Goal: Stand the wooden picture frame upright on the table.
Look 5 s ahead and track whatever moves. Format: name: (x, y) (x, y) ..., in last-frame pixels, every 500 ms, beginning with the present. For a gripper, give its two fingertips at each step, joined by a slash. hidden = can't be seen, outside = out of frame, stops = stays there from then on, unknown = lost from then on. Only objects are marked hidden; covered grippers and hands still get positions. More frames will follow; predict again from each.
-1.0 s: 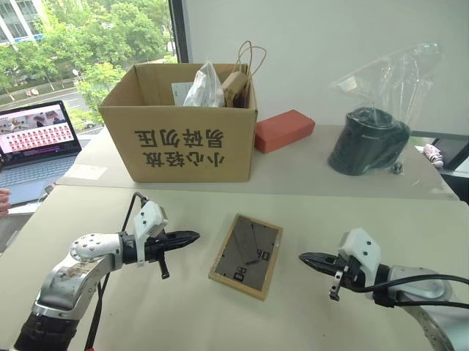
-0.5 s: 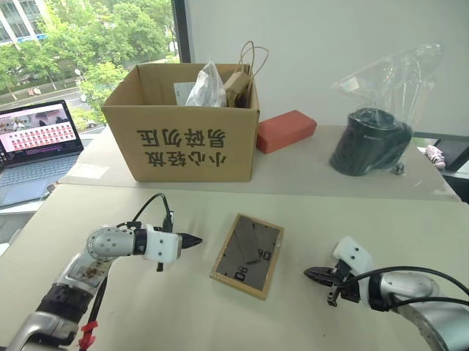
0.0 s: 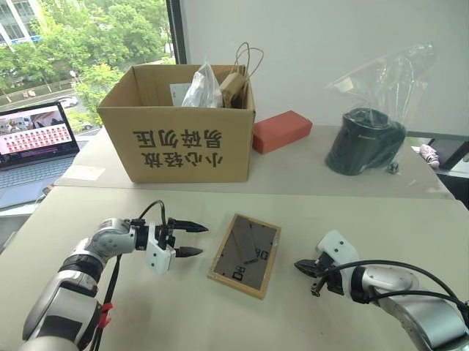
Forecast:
wooden picture frame: (245, 256) (245, 256) (240, 255) (220, 258) (218, 260) (217, 261) (217, 259) (217, 256) stops
left gripper: (209, 230)/(203, 251) (204, 235)/(203, 254) (219, 237)/(218, 239) (195, 248)/(192, 253) (195, 251)/(191, 269) (201, 253)/(194, 277) (203, 256)/(197, 274) (206, 258)/(200, 270) stops
right gripper: (294, 264)/(296, 265) (290, 263)/(292, 265) (274, 252)/(276, 254) (245, 251)/(246, 253) (244, 260)/(246, 262) (241, 264)/(244, 264) (226, 254)/(235, 248) (212, 245)/(226, 231) (217, 247)/(229, 231) (224, 250)/(234, 230) (238, 249)/(245, 242)

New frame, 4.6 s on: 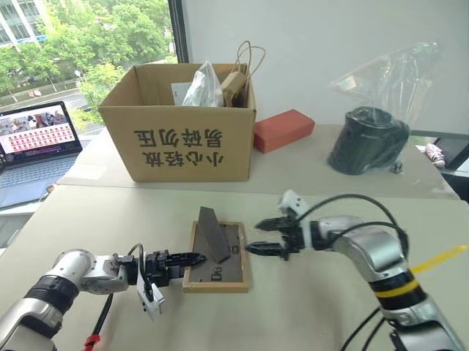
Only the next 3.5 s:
wooden picture frame: (217, 256) (214, 254) (212, 253) (217, 243) (243, 213) (264, 199) (261, 217) (265, 218)
left gripper: (206, 258)/(200, 270) (204, 257)/(198, 268) (202, 255)/(196, 267) (190, 240)/(191, 257) (177, 224)/(188, 248) (185, 231)/(199, 256) (189, 232)/(205, 259) (185, 230)/(202, 256)
right gripper: (245, 248)/(254, 226) (237, 249)/(243, 246) (229, 251)/(232, 265) (235, 241)/(236, 255) (260, 215)/(261, 223) (280, 204)/(284, 201) (283, 223)/(290, 215) (296, 230)/(308, 216)

